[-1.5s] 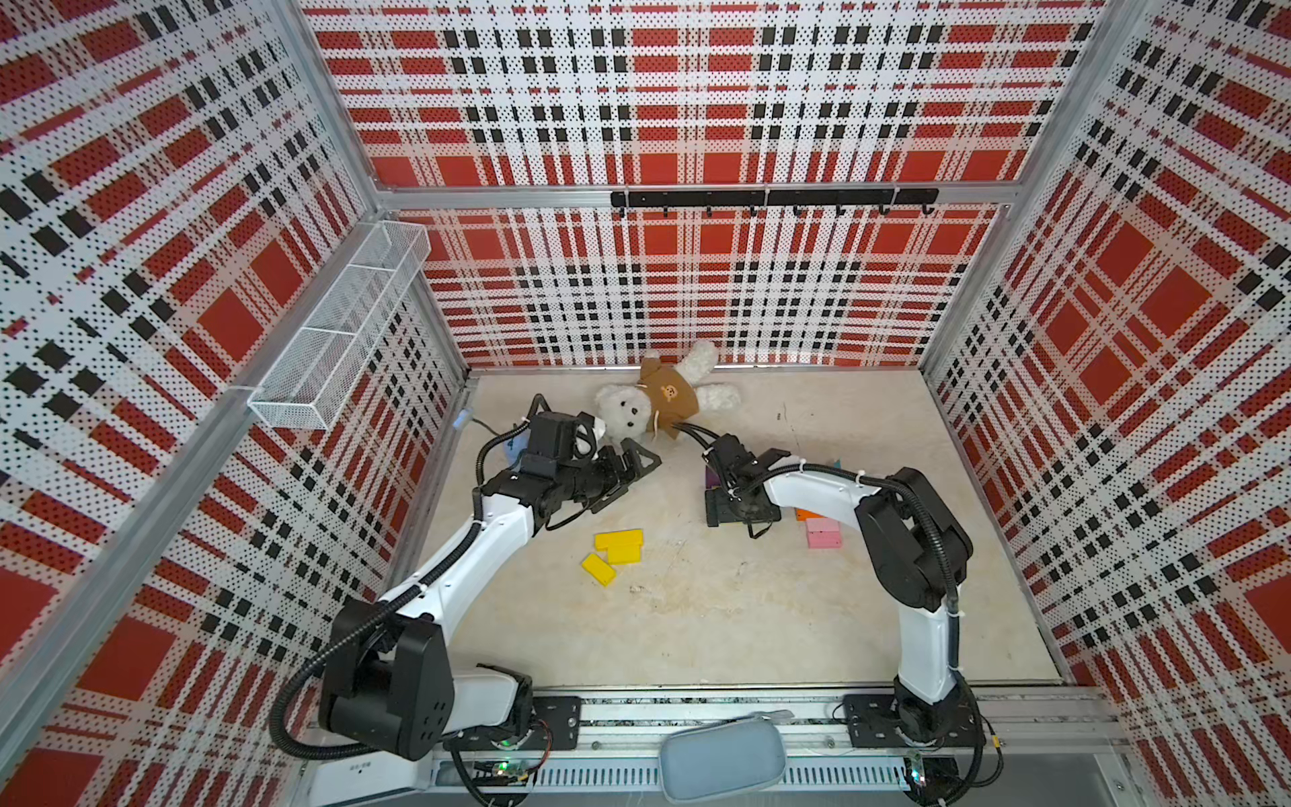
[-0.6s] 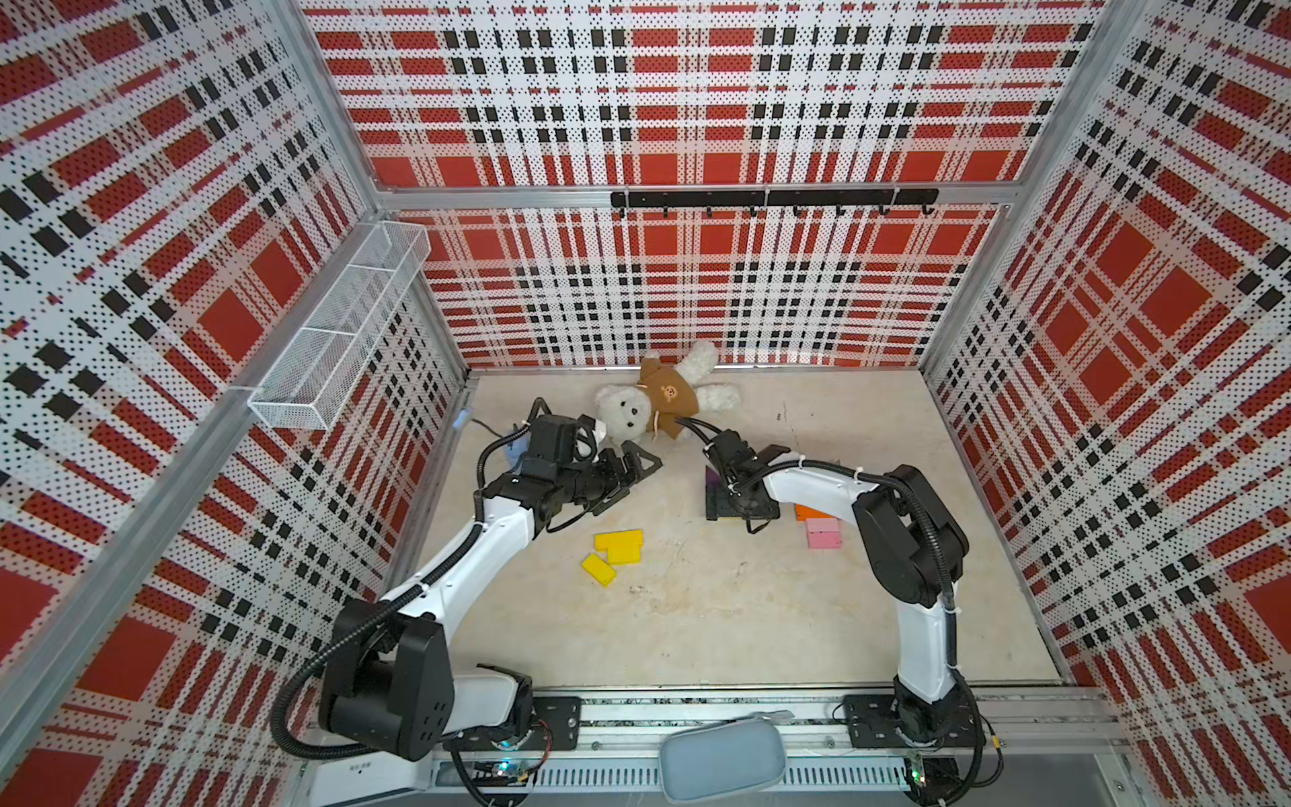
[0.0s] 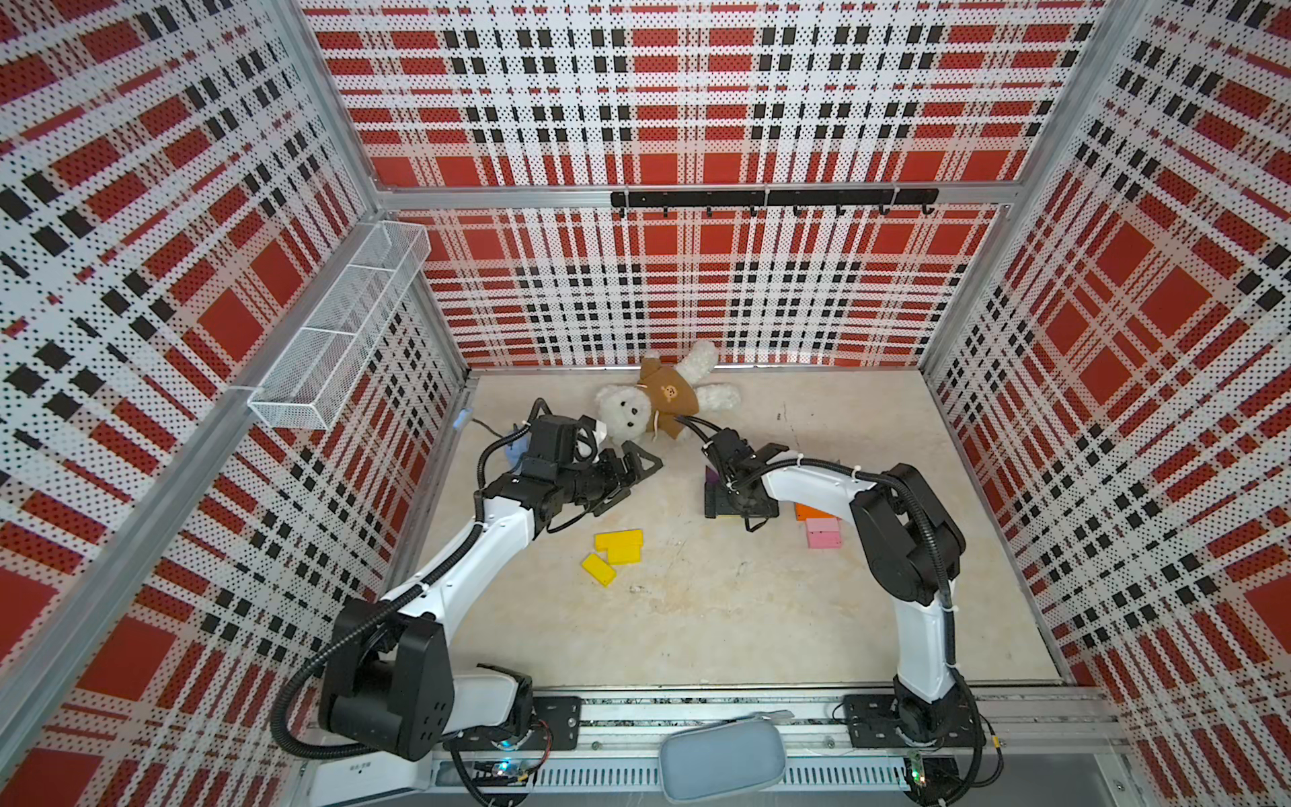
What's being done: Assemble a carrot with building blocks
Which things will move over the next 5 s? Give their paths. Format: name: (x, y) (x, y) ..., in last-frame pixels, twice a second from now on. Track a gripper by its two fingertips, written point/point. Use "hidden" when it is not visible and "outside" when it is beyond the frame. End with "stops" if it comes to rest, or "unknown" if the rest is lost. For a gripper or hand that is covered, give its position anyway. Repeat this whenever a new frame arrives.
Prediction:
robot's left gripper: (630, 490)/(662, 464) (631, 490)/(663, 464) (632, 490)/(663, 464) (632, 490)/(663, 464) (633, 490)/(664, 464) (631, 489)/(662, 463) (560, 478)/(587, 442) (528, 502)/(549, 459) (533, 498)/(551, 456) (536, 499)/(555, 457) (547, 498)/(567, 457)
robot's right gripper: (714, 508)/(757, 509) (713, 508)/(757, 509) (712, 507)/(757, 508) (711, 507)/(757, 508) (711, 506)/(757, 507) (714, 505)/(761, 504) (639, 512)/(687, 499) (593, 538)/(638, 520) (594, 543)/(639, 523) (605, 547)/(649, 528) (623, 551)/(666, 529)

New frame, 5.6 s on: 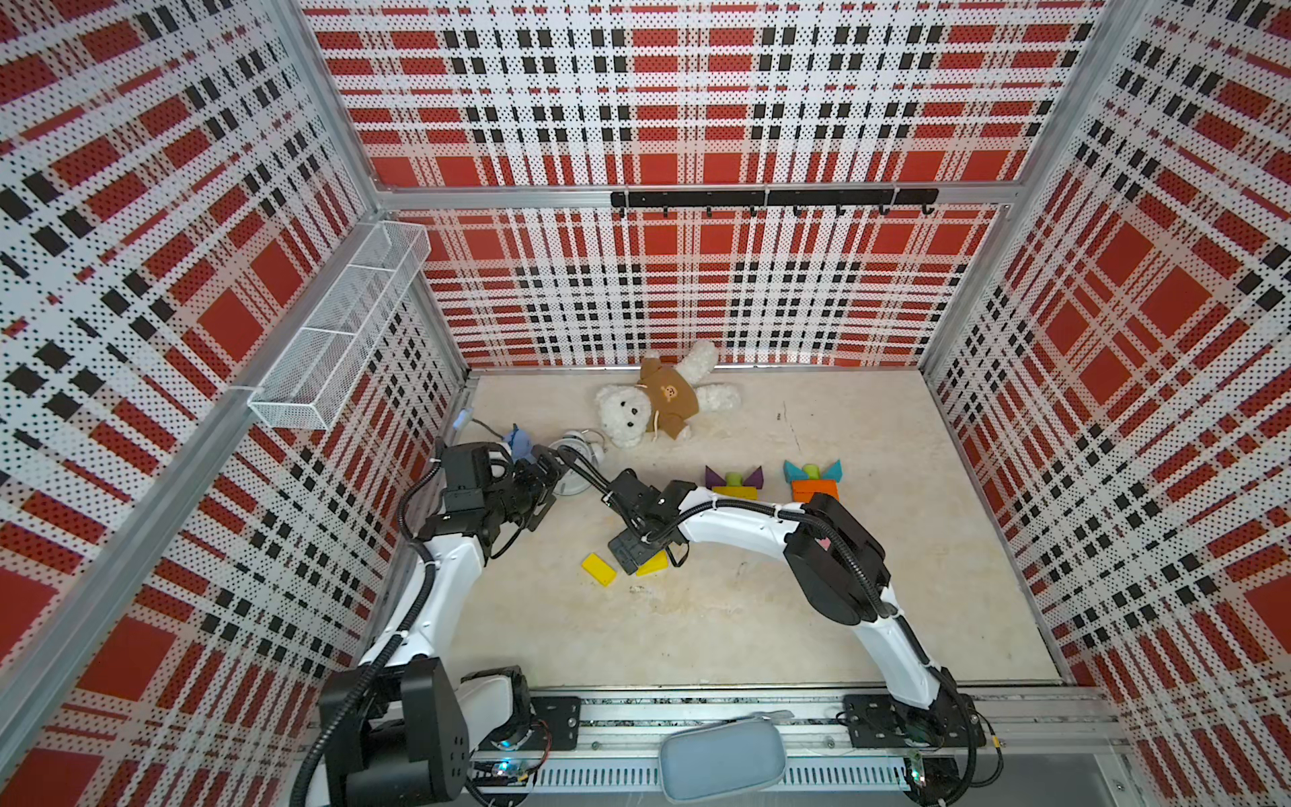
robot's left gripper: (555, 496)/(575, 456) (567, 497)/(589, 460) (609, 531)/(630, 504) (629, 525)/(656, 501) (626, 546)/(656, 526) (629, 547)/(660, 529) (628, 546)/(658, 528) (556, 495)/(590, 463) (552, 536)/(586, 505) (560, 542)/(593, 511) (566, 539)/(596, 508)
robot's right gripper: (623, 558)/(661, 528) (619, 544)/(657, 515) (633, 540)/(669, 513) (630, 528)/(665, 503) (632, 540)/(665, 514) (637, 539)/(672, 514) (644, 533)/(680, 510) (633, 511)/(677, 492) (642, 539)/(687, 522) (640, 548)/(685, 531) (641, 549)/(683, 533)

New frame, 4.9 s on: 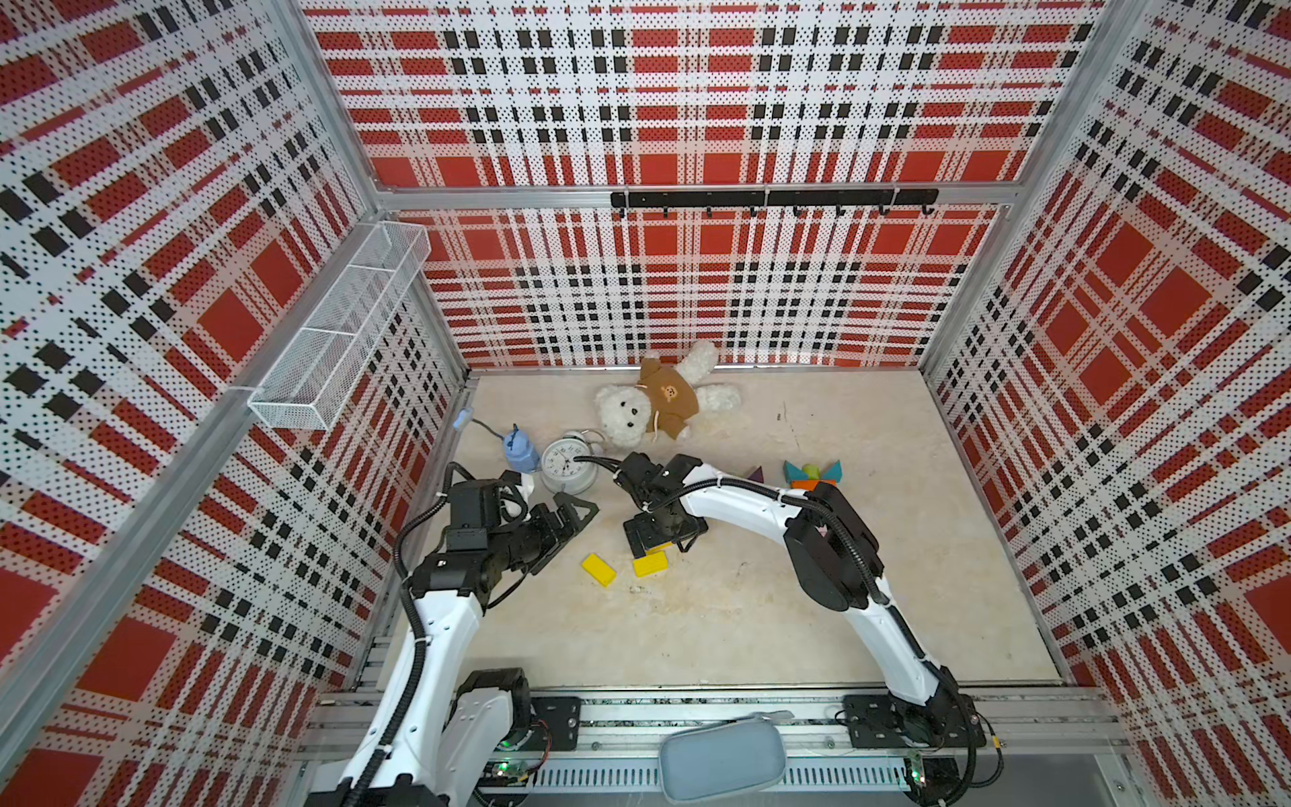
yellow rectangular block: (662, 541) hidden hidden hidden hidden hidden hidden hidden (736, 525) stops
robot's left gripper: (566, 538)/(596, 508) (566, 538)/(596, 507) (590, 541)/(622, 516) (639, 536)/(676, 521) stops
robot's right gripper: (640, 550)/(684, 533) (644, 546)/(685, 532) (701, 528)/(745, 522) (717, 528)/(760, 527) (716, 528)/(759, 528) (714, 524)/(757, 525) (714, 524)/(758, 525) (715, 524)/(758, 525) (712, 522)/(759, 524) (712, 521)/(759, 520) (731, 535)/(769, 531)

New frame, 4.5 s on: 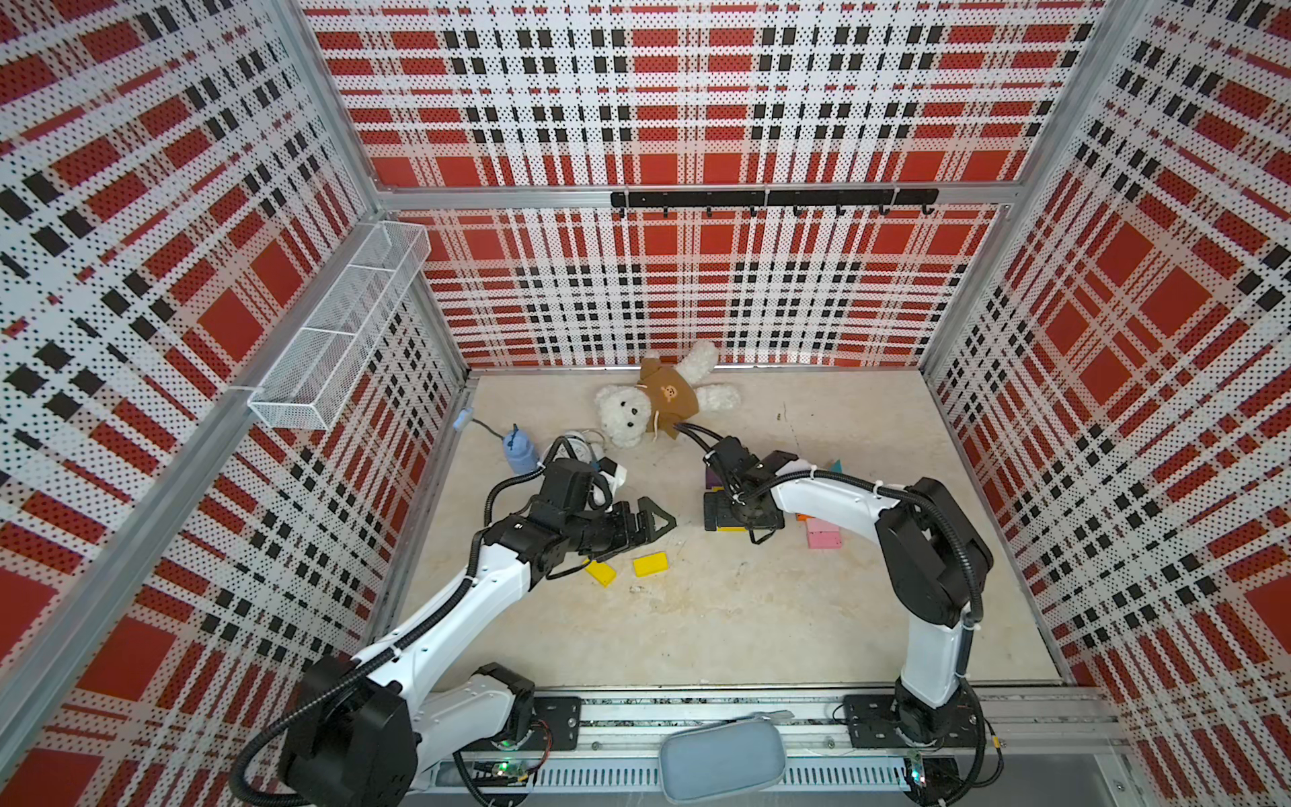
robot's left gripper: (637, 538)/(674, 522) (639, 539)/(676, 524) (639, 539)/(676, 525) (639, 540)/(677, 525) (639, 541)/(677, 526) (611, 528)/(650, 509) (533, 531)/(573, 502) (545, 537)/(586, 510) (546, 539)/(585, 511) stops
robot's right gripper: (712, 521)/(759, 520) (731, 535)/(769, 531) (738, 536)/(777, 531) (737, 534)/(776, 529) (738, 532)/(778, 526) (719, 530)/(767, 518) (701, 513)/(731, 503) (712, 514)/(739, 508) (678, 525)/(709, 515) (635, 572)/(675, 555) (639, 573)/(673, 559)

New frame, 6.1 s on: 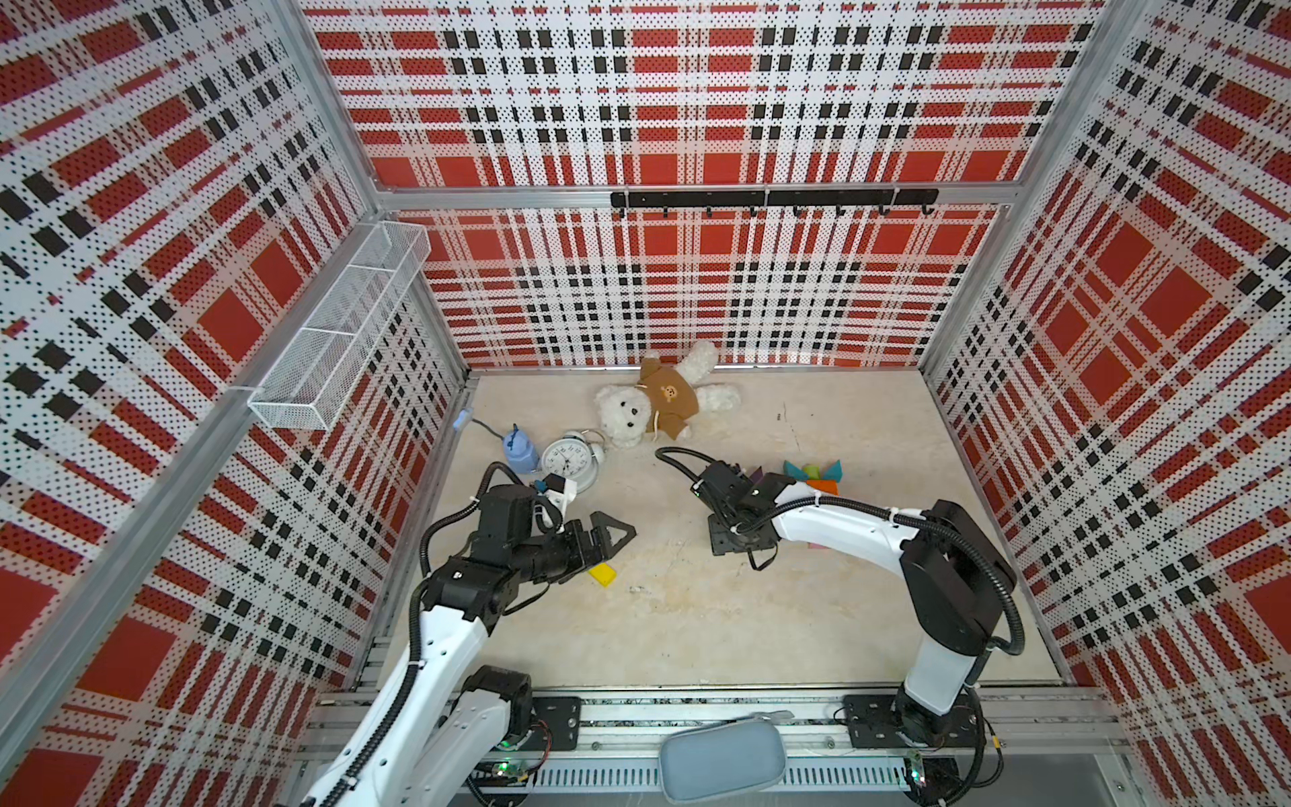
robot's left gripper: (600, 550)/(634, 531) (599, 549)/(633, 530) (599, 549)/(633, 530) (599, 549)/(633, 530) (600, 549)/(634, 530) (601, 549)/(634, 531) (601, 549)/(634, 531) (601, 549)/(634, 531) (545, 544)/(582, 511) (521, 553)/(560, 515) (527, 552)/(564, 514)
robot's right gripper: (719, 541)/(749, 537) (724, 546)/(754, 544) (727, 546)/(757, 545) (724, 543)/(755, 542) (724, 542)/(755, 542) (723, 541)/(754, 541) (721, 539)/(753, 539) (713, 542)/(759, 539) (646, 546)/(685, 534) (589, 581)/(614, 565) (617, 580)/(628, 572)

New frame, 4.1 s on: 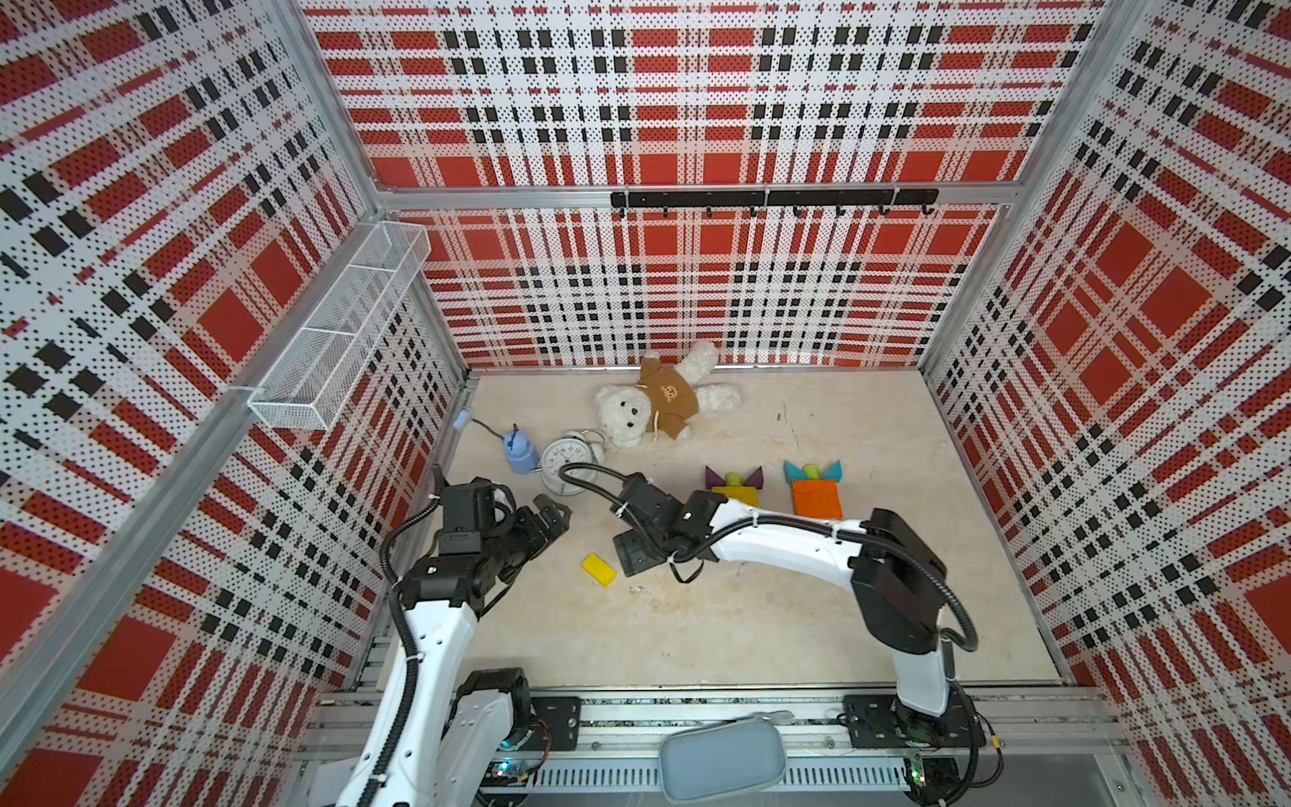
small yellow block: (599, 569) hidden hidden hidden (637, 561) stops
robot's left gripper: (532, 546)/(570, 511) (523, 553)/(561, 515) (532, 550)/(569, 513) (537, 549)/(573, 513) (540, 550)/(576, 515) (551, 542)/(584, 510) (583, 539)/(617, 520) (527, 535)/(569, 509) (511, 542)/(552, 508) (515, 542)/(556, 507) (522, 540)/(560, 507)
robot's right gripper: (622, 556)/(659, 541) (591, 579)/(610, 567) (624, 579)/(636, 571) (629, 578)/(654, 558) (645, 569)/(669, 551) (644, 559)/(669, 542) (633, 547)/(659, 531) (653, 545)/(684, 532) (648, 576)/(678, 562) (653, 554)/(684, 541) (618, 553)/(656, 528)

